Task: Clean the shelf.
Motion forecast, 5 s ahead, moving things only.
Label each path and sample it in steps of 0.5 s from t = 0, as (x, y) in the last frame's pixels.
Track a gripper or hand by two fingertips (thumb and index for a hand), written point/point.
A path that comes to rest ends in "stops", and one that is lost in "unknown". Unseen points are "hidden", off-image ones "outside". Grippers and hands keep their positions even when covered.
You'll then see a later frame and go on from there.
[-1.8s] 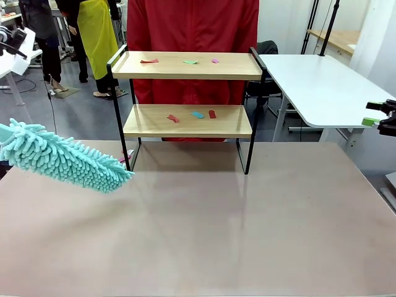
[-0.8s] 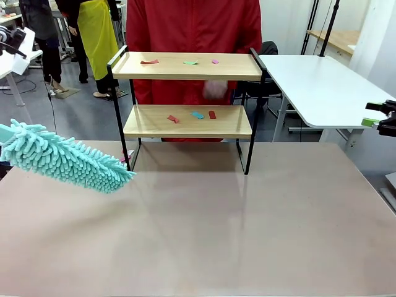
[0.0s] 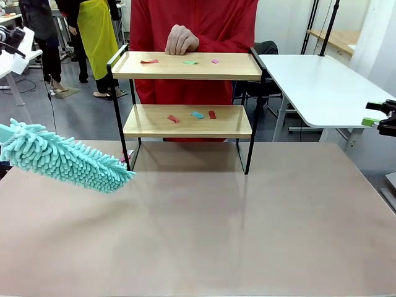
turquoise microfiber duster: (61, 156) (61, 156) (61, 156) (68, 145) (123, 84) (217, 14) hidden hidden (242, 6) (247, 19) (245, 36)
human hand on the right: (170, 51)/(167, 53) (171, 51)/(168, 53) (171, 51)/(167, 53) (170, 51)/(167, 53) (174, 50)/(173, 53) (195, 49)/(198, 54) outside outside outside outside outside
robot's left gripper: outside outside outside outside (4, 66)/(5, 60) outside outside outside (238, 2)/(230, 0) (256, 22)/(249, 21) (262, 49)/(256, 48)

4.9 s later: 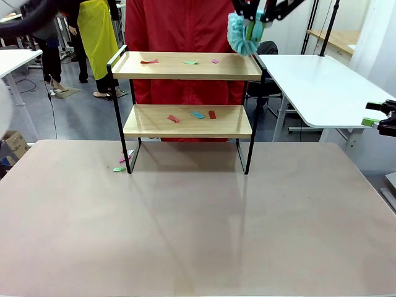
turquoise microfiber duster: (246, 32) (243, 51) (250, 54) (252, 54) (251, 51) (236, 54) (203, 63) (170, 66) (141, 61) (127, 60) (118, 57)
green paper scrap: (191, 62) (191, 62) (191, 62) (191, 62) (191, 62) (191, 62) (179, 62) hidden hidden hidden hidden
robot's left gripper: (261, 42)/(254, 41) (255, 67)/(249, 65) (262, 80)/(256, 79) (264, 78)/(258, 77) (266, 73)/(260, 73) (249, 78)/(243, 78) (212, 98)/(206, 98) (174, 105)/(168, 105) (146, 100)/(140, 100) (117, 98)/(111, 97) (103, 91)/(96, 91)

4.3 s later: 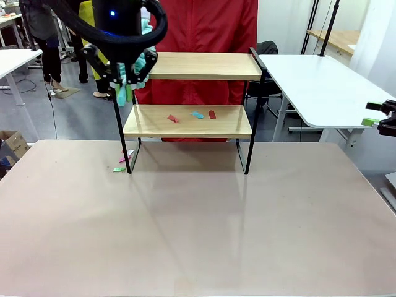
turquoise microfiber duster: (130, 61) (122, 58) (113, 55) (102, 56) (89, 59) (80, 40) (92, 29) (116, 34) (139, 39) (166, 81) (143, 134)
robot's left gripper: (130, 100)/(124, 100) (105, 93)/(98, 93) (99, 88)/(92, 87) (80, 82)/(73, 82) (81, 83)/(74, 82) (80, 59)/(72, 59) (57, 42)/(51, 42) (50, 49)/(47, 48) (58, 64)/(57, 62) (75, 72)/(77, 69) (59, 111)/(63, 108)

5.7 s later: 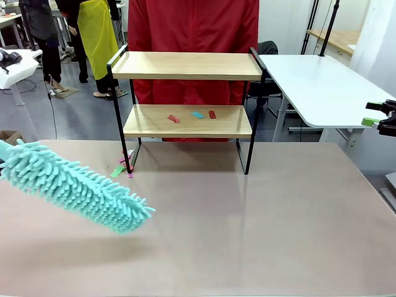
turquoise microfiber duster: (65, 184) (60, 184) (59, 184) (59, 184) (59, 184) (59, 184) (59, 184) (59, 184) (70, 178) (127, 173) (172, 157)
human hand on the left: outside outside outside outside (183, 89)/(180, 93) (187, 103)/(183, 106) (187, 103)/(183, 106) (187, 103)/(183, 106) (187, 103)/(183, 106) (185, 100)/(183, 103) (176, 105)/(170, 108)
robot's left gripper: outside outside outside outside outside outside outside outside outside (31, 165)/(34, 161) (90, 172)/(91, 168)

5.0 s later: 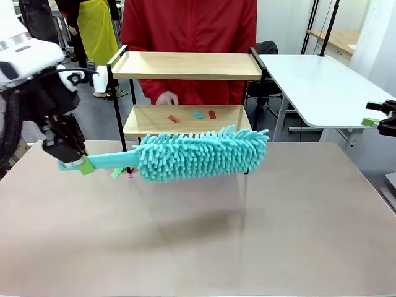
turquoise microfiber duster: (172, 157) (176, 144) (192, 112) (212, 109) (217, 106) (228, 105) (230, 111) (234, 111) (235, 119) (232, 120) (229, 122)
robot's left gripper: (90, 172)/(91, 168) (114, 162)/(113, 159) (152, 137)/(149, 136) (185, 132)/(181, 132) (196, 129)/(191, 128) (212, 129)/(207, 129) (234, 140)/(228, 140) (242, 139)/(237, 140) (247, 149)/(242, 150) (249, 156)/(244, 156) (245, 155)/(240, 156)

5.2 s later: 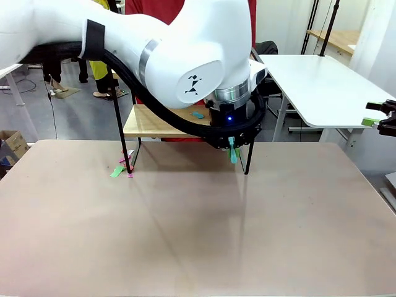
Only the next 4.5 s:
turquoise microfiber duster: (228, 123) (201, 123) (174, 123) (150, 123) (129, 121) (130, 118) (131, 116) (135, 111) (165, 115) (182, 119)
blue paper scrap: (197, 114) hidden hidden hidden (127, 153) stops
robot's left gripper: (238, 155)/(233, 156) (207, 159)/(202, 159) (178, 155)/(173, 156) (149, 158)/(144, 158) (126, 154)/(120, 154) (127, 149)/(122, 148) (128, 147)/(123, 146) (132, 136)/(127, 135) (141, 145)/(137, 144) (124, 145)/(122, 143)

